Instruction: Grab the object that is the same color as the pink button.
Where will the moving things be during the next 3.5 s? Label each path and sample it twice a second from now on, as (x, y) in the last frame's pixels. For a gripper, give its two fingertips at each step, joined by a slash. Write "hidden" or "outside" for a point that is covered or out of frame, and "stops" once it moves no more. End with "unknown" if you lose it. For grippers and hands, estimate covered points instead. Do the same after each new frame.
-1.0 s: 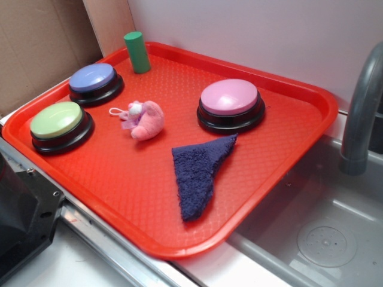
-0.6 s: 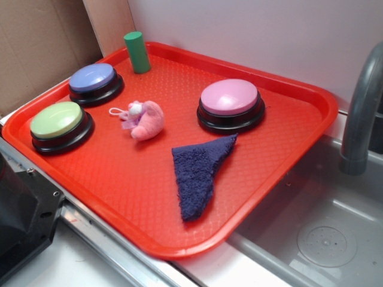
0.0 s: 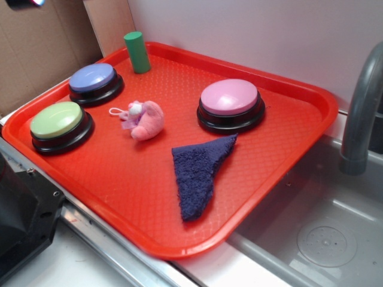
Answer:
pink plush toy: (143, 120) (143, 120) (143, 120) (153, 115) (162, 111) (163, 110) (163, 110) (134, 91)
robot's right gripper: (45, 8)/outside (70, 70)/(122, 56) (98, 109)/(146, 101) (118, 114)/(164, 107) (131, 120)/(175, 114) (140, 113)/(181, 108) (149, 122)/(178, 119) (127, 82)/(153, 84)

